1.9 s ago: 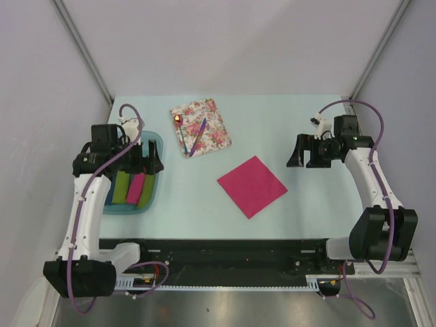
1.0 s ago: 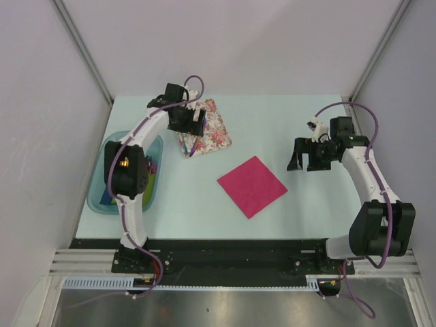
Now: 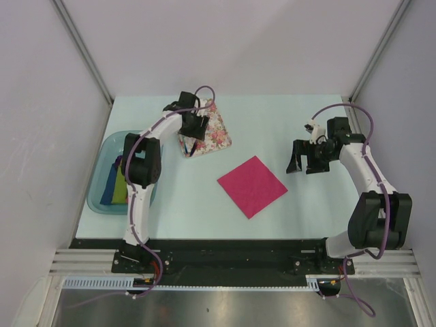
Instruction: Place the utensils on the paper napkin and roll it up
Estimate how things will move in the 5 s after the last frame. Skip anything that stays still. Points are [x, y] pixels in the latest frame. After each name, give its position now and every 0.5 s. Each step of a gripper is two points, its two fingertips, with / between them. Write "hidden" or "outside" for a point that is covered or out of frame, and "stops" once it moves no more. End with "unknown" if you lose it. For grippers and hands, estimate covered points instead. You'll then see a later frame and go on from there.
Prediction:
iridescent knife: [198, 138] [198, 138] [198, 138] [198, 136] [203, 134] [234, 171] [240, 180] [240, 180] [240, 180] [239, 179] [248, 164]
robot's left gripper: [192, 137]/[204, 140] [196, 139]/[199, 139] [196, 138]/[199, 139] [198, 138]/[198, 138] [199, 125]/[199, 125] [231, 159]/[231, 159] [228, 165]/[232, 167] [235, 183]/[239, 185] [237, 182]/[240, 184] [237, 182]/[237, 183] [247, 166]/[247, 167]

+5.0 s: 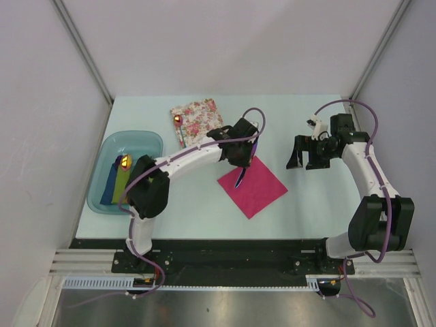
iridescent knife: [247, 163] [257, 166] [256, 169] stops
robot's left gripper: [246, 167]/[247, 167] [257, 168]/[258, 168] [255, 174]/[255, 174] [256, 173]/[257, 173] [254, 174]/[260, 173] [246, 150]/[261, 150] [186, 120]/[197, 119] [183, 133]/[187, 132] [179, 132]/[183, 132] [181, 132]/[185, 131] [183, 133]/[185, 133]

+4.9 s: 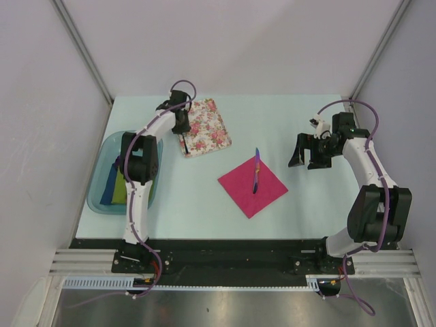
iridescent spoon: [182, 132] [194, 133] [215, 140] [242, 158] [249, 166] [252, 169] stops
robot's left gripper: [182, 133]/[186, 133] [185, 133]/[185, 133] [217, 137]/[217, 137] [246, 162]/[246, 162] [248, 168]/[248, 168] [253, 169]/[253, 169] [253, 170]/[254, 170] [247, 157]/[263, 157] [222, 140]/[241, 155] [216, 192]/[219, 216] [238, 210]/[236, 221]
robot's right gripper: [290, 165]/[308, 168] [290, 165]/[308, 168] [290, 165]/[308, 168] [290, 165]/[307, 167] [290, 164]/[308, 167] [290, 165]/[308, 168] [290, 165]/[308, 168] [290, 164]/[307, 167] [288, 157]/[304, 157] [270, 178]/[285, 174] [266, 180]/[281, 179]

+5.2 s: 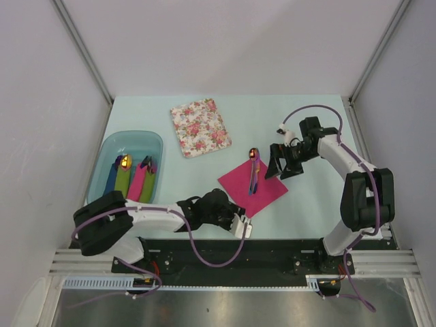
robot's left gripper: [243, 211]/[240, 221] [251, 215]/[248, 222] [252, 218]/[251, 218] [251, 221]/[251, 221] [259, 219]/[259, 219] [260, 198]/[260, 198] [255, 190]/[255, 190] [259, 185]/[259, 185] [259, 185]/[259, 185] [256, 181]/[257, 191] [253, 184]/[254, 190]
robot's right gripper: [266, 178]/[280, 178] [270, 174]/[284, 177] [271, 173]/[285, 176] [270, 172]/[284, 176] [270, 173]/[284, 176] [272, 171]/[285, 175] [270, 175]/[281, 181] [270, 182]/[276, 187] [266, 194]/[272, 199] stops

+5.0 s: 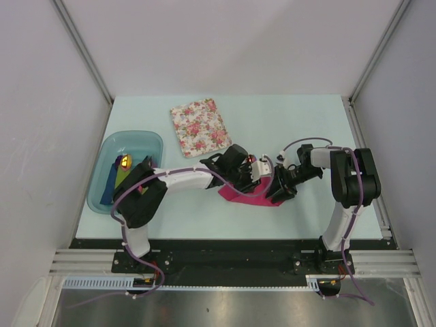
robot's left gripper: [252, 185]/[254, 191] [254, 182]/[255, 184] [255, 185]/[255, 185] [254, 184]/[254, 184] [254, 184]/[254, 184] [245, 180]/[247, 182] [247, 196]/[247, 197] [243, 195]/[243, 195] [243, 195]/[243, 195] [246, 191]/[248, 192] [259, 188]/[260, 188]
robot's right gripper: [266, 197]/[271, 201] [268, 188]/[273, 191] [267, 190]/[271, 194] [267, 194]/[271, 196] [262, 194]/[264, 195] stops

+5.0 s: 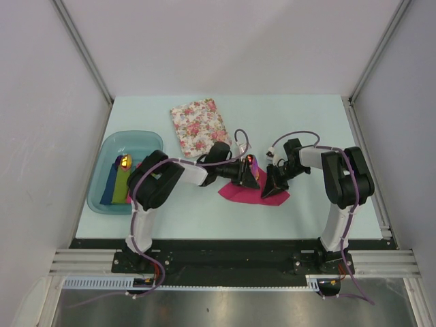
robot's right gripper: [262, 197]/[262, 197] [262, 197]/[262, 197] [266, 186]/[274, 189] [277, 190]/[289, 195] [269, 189]/[275, 196] [268, 190]/[274, 196] [262, 198]/[270, 204] [268, 188]/[274, 195] [264, 188]/[270, 194] [265, 191]/[265, 192] [261, 189]/[261, 189]

